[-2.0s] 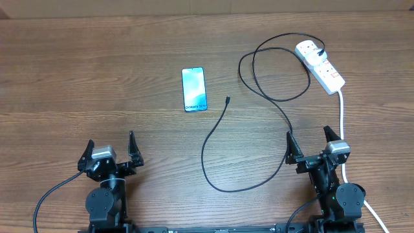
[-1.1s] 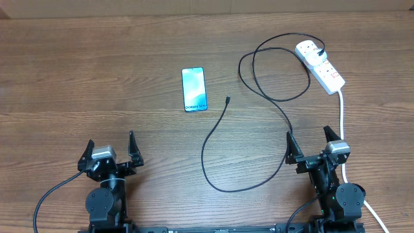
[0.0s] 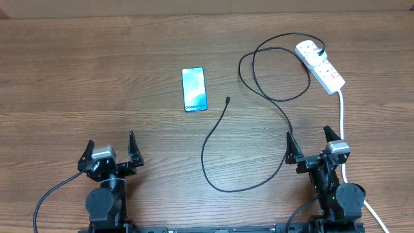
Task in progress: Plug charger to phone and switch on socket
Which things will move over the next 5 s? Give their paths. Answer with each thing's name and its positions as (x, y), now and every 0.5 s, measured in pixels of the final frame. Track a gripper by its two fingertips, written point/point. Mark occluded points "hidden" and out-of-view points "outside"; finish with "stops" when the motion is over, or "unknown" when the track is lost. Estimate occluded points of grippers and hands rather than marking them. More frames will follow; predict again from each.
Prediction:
robot's left gripper: (93, 141)/(129, 135) (93, 141)/(129, 135) (93, 141)/(129, 135) (114, 133)/(144, 132) (112, 124)/(140, 137) (109, 108)/(144, 104) (146, 99)/(183, 96) (160, 90)/(195, 84) (176, 91)/(207, 83) (180, 96)/(208, 91) (177, 89)/(205, 84)

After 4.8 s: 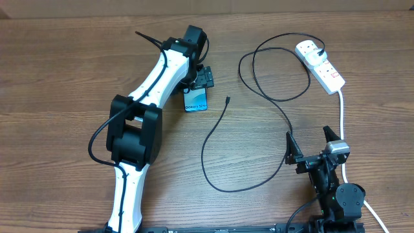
blue-screen smartphone: (194, 89) (194, 89) (194, 89) (193, 90) (193, 92) (192, 94) (201, 86) (213, 71) (210, 63) stops
robot's left gripper: (177, 91)/(205, 85) (178, 89)/(205, 83) (178, 94)/(205, 89) (181, 95)/(202, 91) (182, 96)/(203, 93) (182, 102)/(201, 98) (196, 96)/(213, 85) (209, 79)/(217, 60) (207, 74)/(211, 51) stops
robot's right gripper: (289, 133)/(323, 127) (289, 133)/(323, 127) (289, 133)/(323, 127) (289, 133)/(323, 127) (289, 133)/(323, 127) (289, 133)/(323, 127) (289, 133)/(323, 127) (289, 133)/(323, 127) (289, 133)/(323, 127) (275, 143)/(303, 125) (291, 141)/(318, 111)

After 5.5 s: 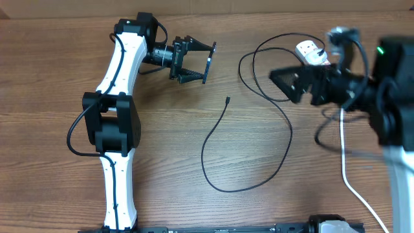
blue-screen smartphone: (210, 63) (217, 74) (221, 78) (224, 81) (226, 82) (232, 86) (234, 87) (234, 89) (234, 91) (234, 93) (215, 94)
robot's left gripper: (207, 74)/(211, 51) (213, 84)/(222, 63) (218, 86)/(228, 65) (222, 89)/(233, 69) (223, 90)/(234, 70) (221, 89)/(233, 69) (190, 88)/(212, 71) (168, 90)/(192, 75) (166, 90)/(190, 75) (167, 91)/(192, 76) (173, 91)/(197, 76)
robot's right gripper: (270, 77)/(293, 72) (225, 84)/(258, 89) (219, 77)/(249, 90) (222, 76)/(243, 86) (231, 81)/(243, 86) (238, 87)/(245, 91) (224, 95)/(249, 95) (224, 90)/(250, 86) (223, 92)/(244, 86) (225, 97)/(243, 91) (205, 97)/(223, 95)

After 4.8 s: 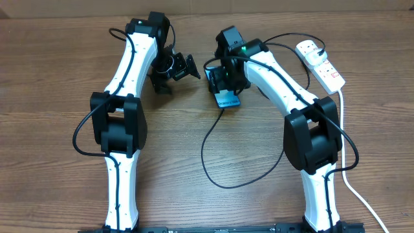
blue-screen smartphone: (223, 87) (208, 96) (199, 93) (195, 91) (190, 88) (185, 83) (185, 67) (186, 61) (189, 67) (182, 84) (175, 98)
robot's left gripper: (172, 92)/(197, 78) (177, 87)/(198, 69) (189, 84)/(202, 70) (194, 78)/(196, 76) (193, 76)/(193, 76) (179, 72)/(179, 72) (188, 54)/(188, 53) (189, 53)/(189, 53) (188, 56)/(188, 56) (181, 69)/(181, 69) (175, 83)/(175, 83)
robot's right gripper: (213, 90)/(231, 86) (200, 99)/(217, 100) (190, 92)/(206, 97) (189, 88)/(205, 95) (185, 85)/(207, 97) (231, 69)/(246, 91) (242, 92)/(268, 105) (240, 96)/(268, 104) (227, 97)/(249, 102) (228, 96)/(242, 100) (225, 99)/(239, 103)

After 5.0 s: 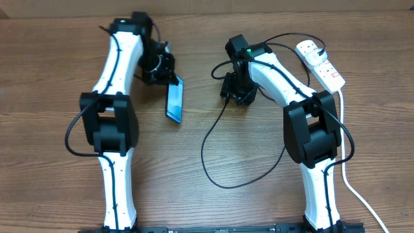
blue-screen smartphone: (175, 99) (182, 94) (183, 96) stops
robot's left gripper: (176, 83)/(176, 83) (180, 77)/(180, 77) (173, 81)/(182, 79) (162, 88)/(174, 84) (138, 66)/(160, 60) (93, 136)/(137, 130) (92, 186)/(134, 177) stops
robot's right gripper: (225, 99)/(239, 103) (226, 100)/(239, 104) (224, 100)/(241, 105) (224, 101)/(243, 106) (228, 99)/(258, 107) (240, 132)/(281, 131) (260, 158)/(301, 159) (255, 165)/(295, 165) (256, 161)/(296, 161) (263, 119)/(298, 112) (280, 128)/(313, 115)

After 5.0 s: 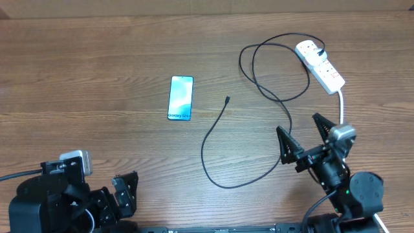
robot's left gripper: (92, 186)/(134, 177) (92, 186)/(134, 177) (92, 186)/(134, 177) (92, 186)/(134, 177) (92, 186)/(134, 177) (93, 148)/(135, 146) (110, 129)/(149, 135) (115, 129)/(152, 134) (109, 130)/(147, 133) (117, 134)/(152, 136) (112, 137)/(148, 137)
robot's right gripper: (280, 128)/(313, 115) (279, 134)/(311, 122) (286, 135)/(319, 127) (289, 133)/(324, 126) stops

